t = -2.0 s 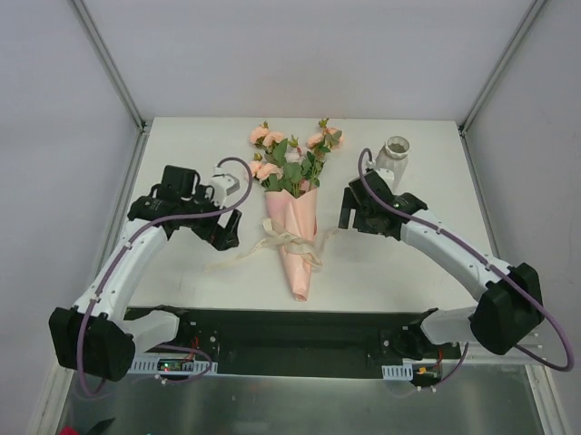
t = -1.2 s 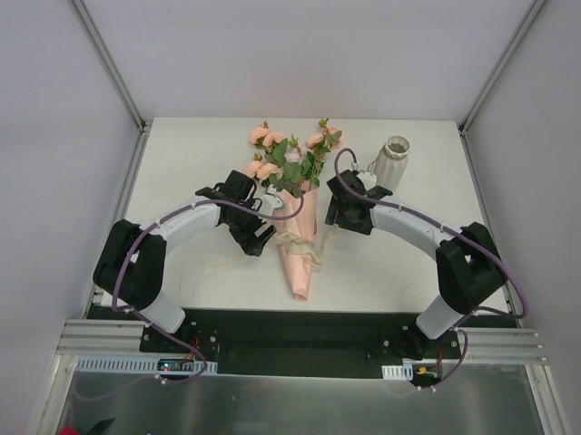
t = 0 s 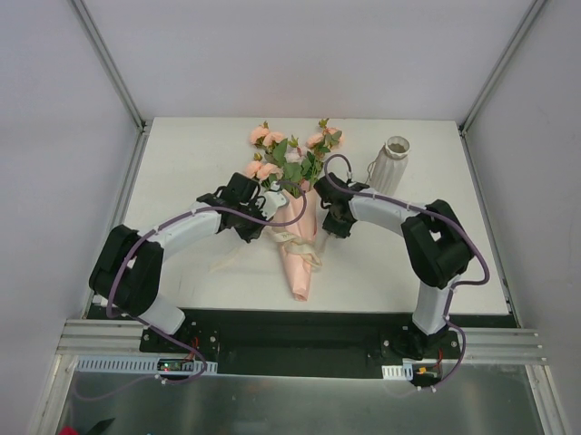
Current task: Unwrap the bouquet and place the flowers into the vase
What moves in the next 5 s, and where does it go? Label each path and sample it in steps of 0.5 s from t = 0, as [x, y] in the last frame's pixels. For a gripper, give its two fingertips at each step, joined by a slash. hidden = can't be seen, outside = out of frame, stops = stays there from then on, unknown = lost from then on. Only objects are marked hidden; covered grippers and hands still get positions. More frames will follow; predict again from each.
cream ribbon: [283, 244] [280, 241] [286, 234] [293, 235] [309, 242] [315, 243] stops
robot's left gripper: [258, 234]/[259, 236] [250, 227]/[251, 228] [203, 208]/[204, 209] [151, 202]/[153, 202] [139, 204]/[173, 211] [160, 227]/[191, 234] [162, 231]/[193, 238] [162, 231]/[193, 237] [162, 230]/[193, 236] stops
robot's right gripper: [331, 233]/[337, 235] [339, 232]/[340, 232] [393, 222]/[393, 222] [442, 229]/[442, 230] [396, 215]/[431, 226] [301, 281]/[321, 251] [293, 295]/[301, 265] [300, 281]/[305, 254] [294, 258]/[306, 233] [292, 253]/[314, 226] [295, 281]/[308, 251]

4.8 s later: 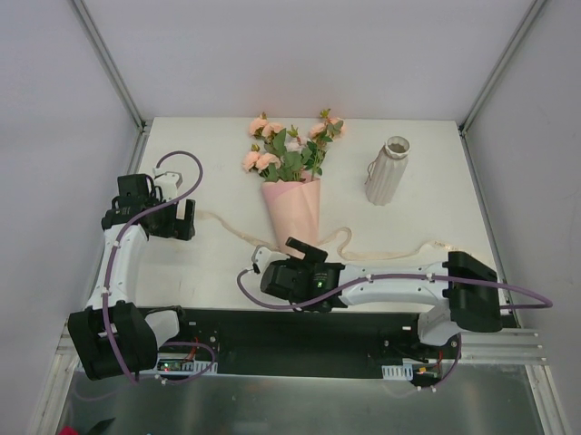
pink wrapping paper: [294, 226] [293, 223] [291, 219] [290, 219] [291, 218] [291, 218] [296, 217] [314, 227] [320, 228] stops
robot's left gripper: [161, 226]/[193, 232] [161, 226]/[193, 231] [161, 226]/[193, 232] [162, 228]/[193, 234] [162, 228]/[193, 235] [161, 228]/[193, 235] [159, 223]/[191, 231] [176, 204]/[208, 219] [175, 207]/[206, 221] [173, 208]/[204, 223] [169, 207]/[200, 224]
robot's right gripper: [296, 279]/[311, 249] [298, 273]/[310, 245] [296, 256]/[314, 231] [303, 263]/[328, 239] [292, 262]/[308, 235] [285, 247]/[300, 223] [297, 224]/[327, 206] [357, 220]/[398, 218] [334, 221]/[362, 228] [323, 221]/[345, 232] [330, 223]/[341, 229]

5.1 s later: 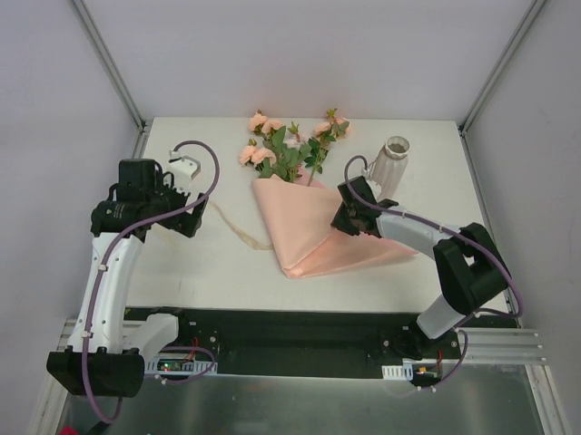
pink wrapping paper: [320, 228] [311, 227] [290, 232] [283, 234] [281, 235] [281, 235] [281, 235] [281, 234] [282, 232] [281, 236] [280, 242]
robot's left gripper: [168, 206]/[200, 223] [140, 188]/[179, 198] [104, 183]/[150, 184] [168, 185]/[201, 200] [230, 184]/[248, 196] [246, 189]/[261, 198] [256, 192]/[262, 196] [259, 192]/[260, 193] [263, 185]/[264, 186] [268, 208]/[268, 209] [259, 250]/[254, 278]
robot's right gripper: [333, 224]/[338, 227] [265, 194]/[266, 194] [194, 255]/[215, 238] [268, 211]/[296, 197] [309, 217]/[335, 206] [320, 213]/[347, 205] [319, 212]/[345, 205] [315, 213]/[338, 208] [320, 204]/[341, 198] [333, 169]/[352, 166] [295, 252]/[307, 245]

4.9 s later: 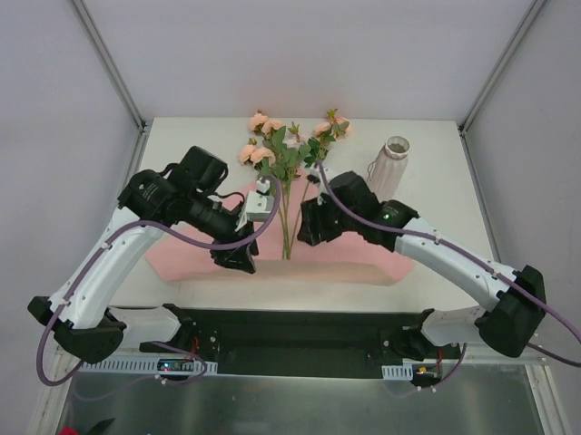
pink wrapping paper: [281, 241] [278, 256] [277, 274] [277, 285] stops
peach rose stem with green bud: [314, 170] [314, 170] [314, 170] [314, 170] [314, 170] [316, 161] [318, 145] [323, 110] [398, 32] [437, 23] [437, 44]
robot's left gripper: [259, 252]/[257, 269] [236, 183]/[248, 229] [204, 192]/[229, 211] [202, 214]/[228, 225] [197, 212]/[224, 226] [196, 210]/[222, 226] [192, 213]/[218, 230] stops
robot's right gripper: [299, 237]/[313, 230] [295, 303]/[308, 286] [302, 208]/[317, 202] [306, 192]/[319, 190] [303, 184]/[316, 183] [306, 189]/[312, 189] [311, 190]/[312, 190] [318, 142]/[319, 142] [387, 45]/[388, 45] [431, 36]/[431, 36] [419, 64]/[419, 64]

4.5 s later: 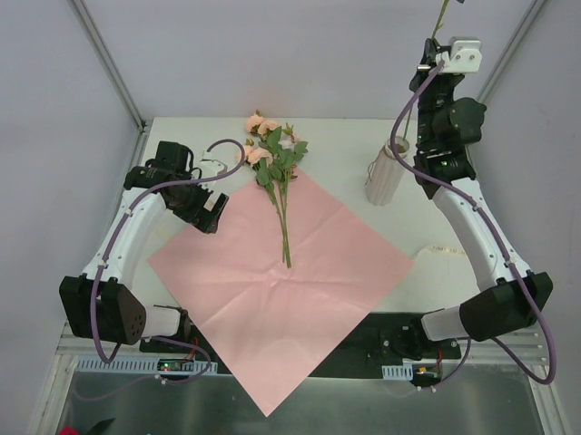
peach rose stem with green bud: [439, 23] [437, 45] [434, 68] [439, 77] stops
pale pink rose stem: [287, 179] [287, 179] [287, 179] [287, 179] [287, 179] [287, 179] [293, 179] [292, 185] [314, 84] [392, 43] [398, 58]
peach rose stem with two blooms: [275, 171] [275, 171] [275, 171] [275, 171] [275, 171] [275, 171] [275, 171] [262, 175] stops
robot's right gripper: [431, 38]/[431, 38] [418, 66]/[418, 66] [412, 85]/[440, 87] [297, 140]/[318, 132] [282, 192]/[294, 187] [282, 196]/[294, 193] [289, 197]/[293, 195] [293, 198]/[294, 198] [312, 116]/[312, 116] [393, 44]/[394, 43] [401, 63]/[402, 63]

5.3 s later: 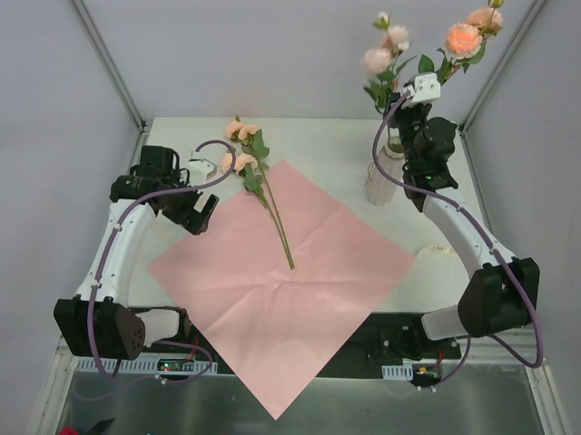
pale pink rose stem: [388, 92] [388, 102] [389, 111] stops
peach rose stem with two blooms: [261, 175] [261, 175] [261, 175] [261, 175] [261, 175] [261, 175] [260, 177] [266, 144] [326, 71] [424, 20] [442, 34]
robot's left gripper: [178, 208]/[205, 227] [176, 207]/[204, 226] [168, 207]/[198, 224] [168, 207]/[198, 224] [170, 209]/[198, 226] [171, 209]/[200, 227] [170, 211]/[199, 229] [168, 212]/[197, 231] [167, 211]/[196, 230] [166, 205]/[195, 224] [166, 200]/[195, 218]
robot's right gripper: [389, 87]/[406, 84] [367, 89]/[390, 83] [261, 158]/[274, 150] [266, 198]/[276, 192] [266, 194]/[276, 189] [270, 194]/[278, 190] [273, 199]/[275, 198] [280, 182]/[280, 182] [312, 90]/[313, 90] [425, 36]/[425, 36] [451, 40]/[451, 40]

